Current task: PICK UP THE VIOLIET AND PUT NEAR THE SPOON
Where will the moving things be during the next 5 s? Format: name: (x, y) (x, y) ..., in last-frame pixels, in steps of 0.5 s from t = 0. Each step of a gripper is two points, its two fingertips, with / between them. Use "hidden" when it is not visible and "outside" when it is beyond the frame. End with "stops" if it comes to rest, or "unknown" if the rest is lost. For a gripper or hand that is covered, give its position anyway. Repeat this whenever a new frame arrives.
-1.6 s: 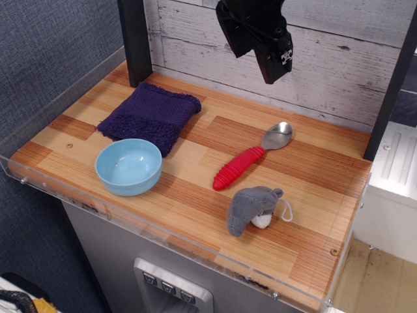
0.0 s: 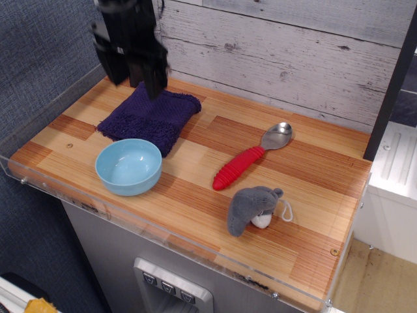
violet towel: (150, 118) (150, 115) (152, 109) (167, 118) (194, 148) (222, 181) (228, 187) stops
red-handled spoon: (253, 155) (253, 155) (253, 155) (253, 155) (268, 168) (287, 185) (290, 188) stops
gray plush toy: (254, 209) (254, 209) (254, 209) (254, 209) (262, 221) (272, 236) (276, 241) stops
black robot gripper: (117, 84)/(153, 98) (124, 118)/(159, 130) (127, 112)/(160, 125) (141, 118)/(171, 133) (171, 150)/(198, 174) (202, 187)/(229, 221) (209, 173)/(238, 206) (208, 138)/(240, 165) (202, 79)/(239, 102) (199, 64)/(238, 86) (198, 63)/(236, 85)

